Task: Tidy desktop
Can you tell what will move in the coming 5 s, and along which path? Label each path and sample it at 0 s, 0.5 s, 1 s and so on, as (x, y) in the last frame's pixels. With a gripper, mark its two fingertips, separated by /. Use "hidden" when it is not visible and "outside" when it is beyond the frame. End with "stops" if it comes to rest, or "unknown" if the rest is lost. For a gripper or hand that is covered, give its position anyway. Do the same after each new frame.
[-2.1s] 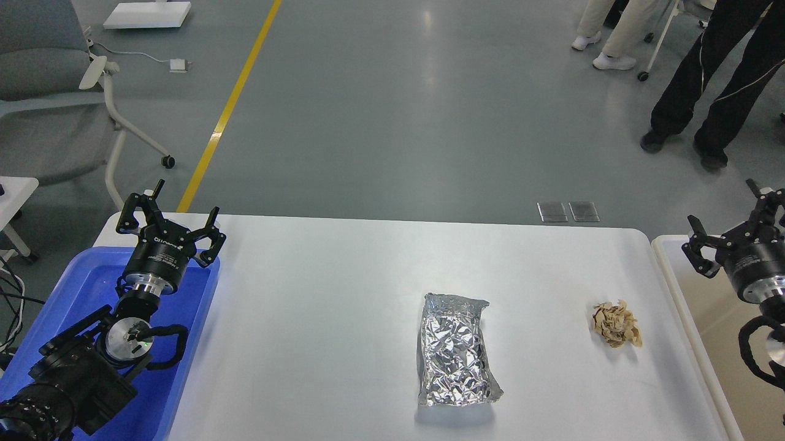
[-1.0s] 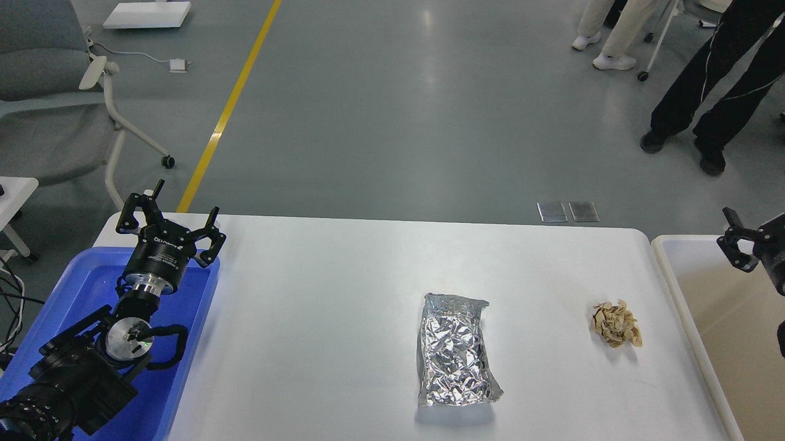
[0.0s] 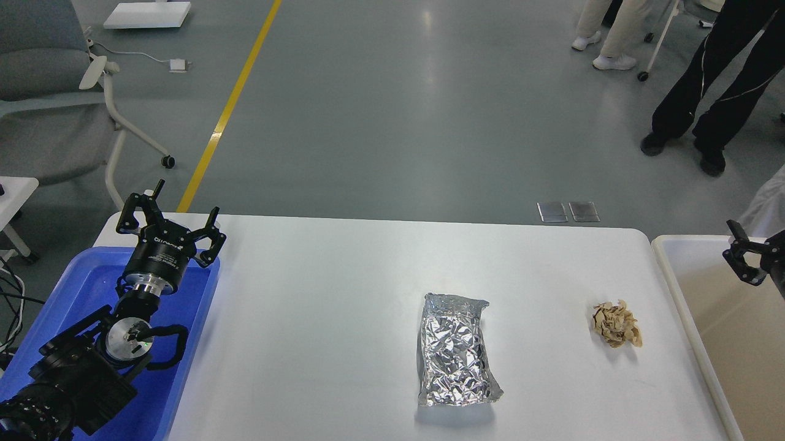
robot's right gripper: (771, 166)/(719, 202) (767, 166)/(716, 203) (748, 147)/(709, 191) (681, 119)/(681, 163) (574, 167)/(606, 185) (502, 237)/(538, 238) (480, 299)/(515, 300) (475, 312)/(511, 323) (461, 314)/(497, 322) (457, 323)/(490, 325) (458, 323)/(477, 324)

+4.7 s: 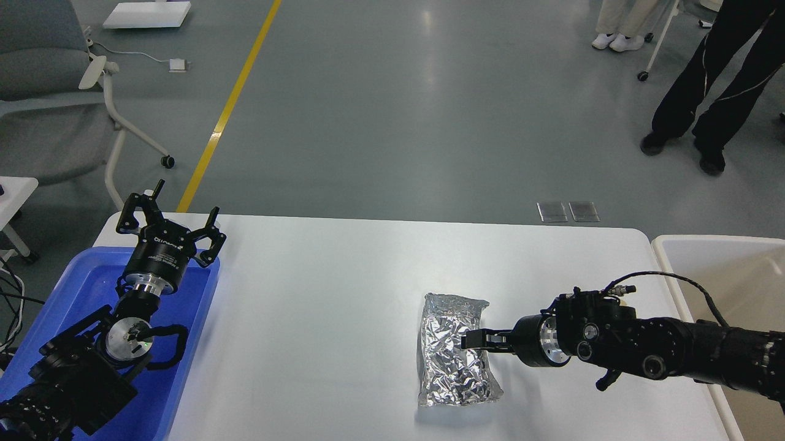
silver foil bag: (456, 350) (454, 351) (459, 350) (479, 299) (505, 241) (557, 164) (631, 113) (738, 144) (780, 222) (770, 289) (760, 316)
robot's right gripper: (457, 322)/(482, 324) (463, 326)/(475, 326) (471, 325)/(471, 325) (480, 311)/(480, 311) (509, 240)/(509, 240) (562, 156)/(562, 156) (625, 107)/(625, 107) outside outside outside outside

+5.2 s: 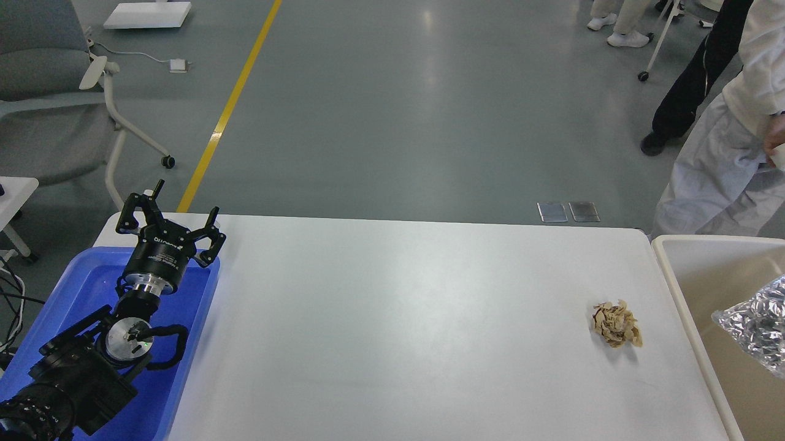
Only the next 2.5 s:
robot's right gripper: outside outside outside outside outside outside/(746, 70)

